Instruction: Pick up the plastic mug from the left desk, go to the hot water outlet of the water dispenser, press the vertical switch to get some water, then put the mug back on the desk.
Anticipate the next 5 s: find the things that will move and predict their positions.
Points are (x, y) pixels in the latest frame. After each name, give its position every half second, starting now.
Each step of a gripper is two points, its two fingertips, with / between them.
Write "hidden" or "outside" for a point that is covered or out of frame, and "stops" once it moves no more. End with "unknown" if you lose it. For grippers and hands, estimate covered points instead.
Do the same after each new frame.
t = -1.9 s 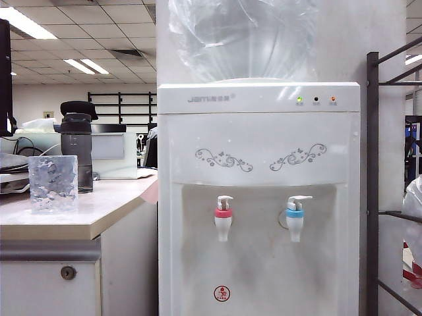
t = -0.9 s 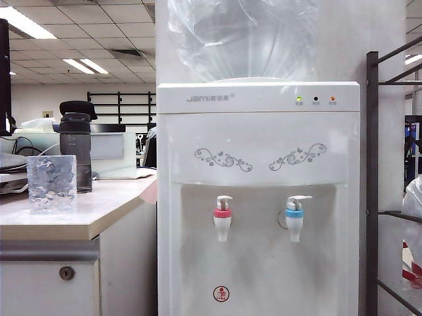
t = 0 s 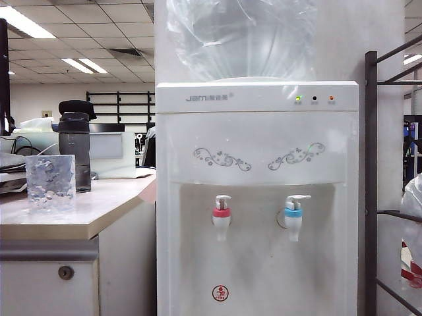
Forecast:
clear plastic mug: (52, 183) (52, 183) (52, 183) (54, 183) (61, 183) (69, 137) (136, 42) (185, 81) (206, 191) (215, 257) (222, 282)
robot's left gripper: outside outside/(21, 176) outside/(30, 175) (6, 169)/(39, 174) (29, 174)/(48, 179) (46, 153)/(47, 152) (116, 54)/(117, 54) (150, 90)/(151, 89) (163, 193)/(165, 192) (169, 252)/(171, 251) (176, 285)/(179, 285)

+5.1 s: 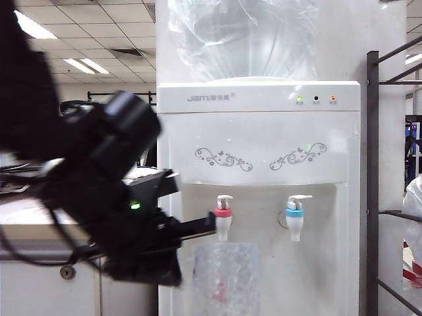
clear plastic mug: (224, 286) (222, 281) (224, 276) (254, 266) (225, 265) (215, 262) (221, 261) stops
robot's left gripper: (178, 285)/(180, 284) (176, 279)/(178, 279) (177, 270)/(179, 270) (196, 269)/(198, 268) (201, 248)/(203, 248) (176, 251)/(178, 251) stops
robot's right gripper: outside outside/(370, 11) outside/(369, 10) (310, 10)/(350, 38) (309, 7)/(349, 36) (308, 34)/(322, 45) (255, 102)/(257, 103) (238, 154)/(240, 154) (233, 166)/(234, 166) (229, 189)/(231, 190) (220, 194)/(222, 194)

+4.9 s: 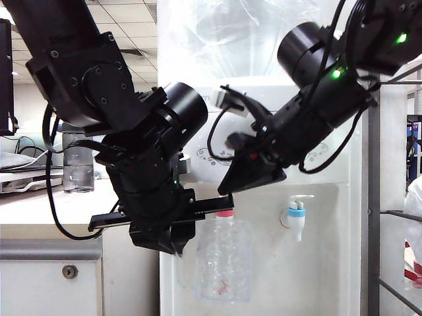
robot's right gripper: (219, 192)/(221, 192) (224, 196)/(226, 196) (219, 183)/(221, 183) (226, 189)/(228, 188) (231, 194)/(232, 194) (236, 199)/(238, 199) (235, 200)/(237, 199) (233, 206)/(235, 205) stops

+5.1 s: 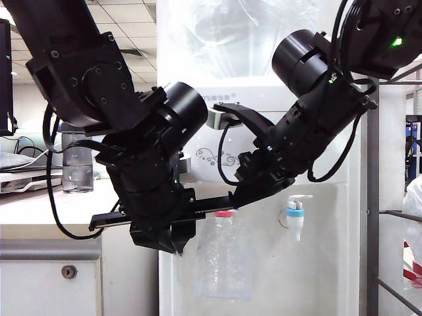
clear plastic mug: (222, 261) (222, 261) (222, 261) (222, 261) (222, 261) (222, 261) (222, 261) (222, 261) (222, 261) (223, 262) (226, 271)
robot's left gripper: (179, 249)/(181, 249) (179, 249)/(181, 249) (179, 250)/(181, 249) (179, 249)/(181, 249) (179, 249)/(181, 249) (179, 249)/(181, 249) (179, 249)/(181, 249) (179, 249)/(181, 249) (179, 249)/(181, 249) (179, 249)/(181, 249) (189, 258)/(191, 258)
robot's right gripper: (233, 208)/(235, 208) (233, 208)/(235, 207) (233, 208)/(235, 208) (234, 208)/(235, 208) (234, 209)/(235, 208) (234, 209)/(235, 208) (234, 209)/(235, 208) (234, 209)/(235, 208) (247, 108)/(249, 108) (300, 27)/(302, 27) (321, 17)/(323, 17)

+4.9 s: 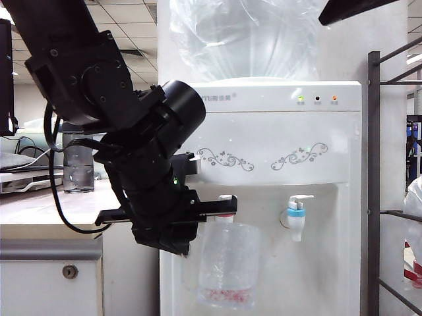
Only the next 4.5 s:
clear plastic mug: (227, 265) (220, 312) (212, 182) (91, 120) (41, 105) (52, 138) (63, 171) (67, 181) stops
robot's left gripper: (187, 254)/(189, 254) (174, 315)/(176, 315) (165, 166)/(167, 165) (64, 78)/(66, 78) outside/(0, 135) (13, 180)/(35, 176) outside outside outside outside
robot's right gripper: (319, 20)/(321, 21) (321, 9)/(323, 9) outside outside outside (276, 40)/(278, 40) outside (414, 120)/(416, 121) outside outside

